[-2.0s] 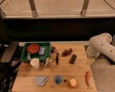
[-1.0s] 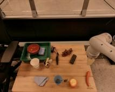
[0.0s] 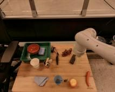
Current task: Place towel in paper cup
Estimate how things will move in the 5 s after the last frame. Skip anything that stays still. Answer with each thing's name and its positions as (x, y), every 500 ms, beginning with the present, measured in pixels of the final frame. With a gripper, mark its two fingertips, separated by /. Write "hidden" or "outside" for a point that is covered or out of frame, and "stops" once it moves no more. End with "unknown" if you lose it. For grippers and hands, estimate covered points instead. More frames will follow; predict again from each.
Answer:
robot's right gripper: (77, 64)/(71, 54) (65, 68)/(58, 59) (64, 69)/(57, 59) (62, 69)/(54, 59) (51, 70)/(42, 62) (49, 72)/(41, 65) (48, 73)/(39, 66) (47, 75)/(37, 69) (44, 80)/(35, 74) (45, 83)/(36, 77) (44, 84)/(38, 79)

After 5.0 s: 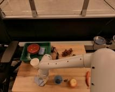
gray-blue towel: (41, 81) (39, 80) (38, 80) (38, 79) (38, 79) (39, 80) (39, 81) (40, 81) (41, 74) (39, 61) (37, 58)
robot's right gripper: (44, 84)/(38, 79) (41, 81)/(41, 81) (42, 81)/(40, 79) (44, 82)/(35, 76) (45, 83)/(34, 76) (46, 84)/(35, 77) (44, 84)/(37, 79) (41, 82)/(40, 81) (41, 76)/(41, 75) (41, 62)/(40, 61) (39, 58)/(37, 57)

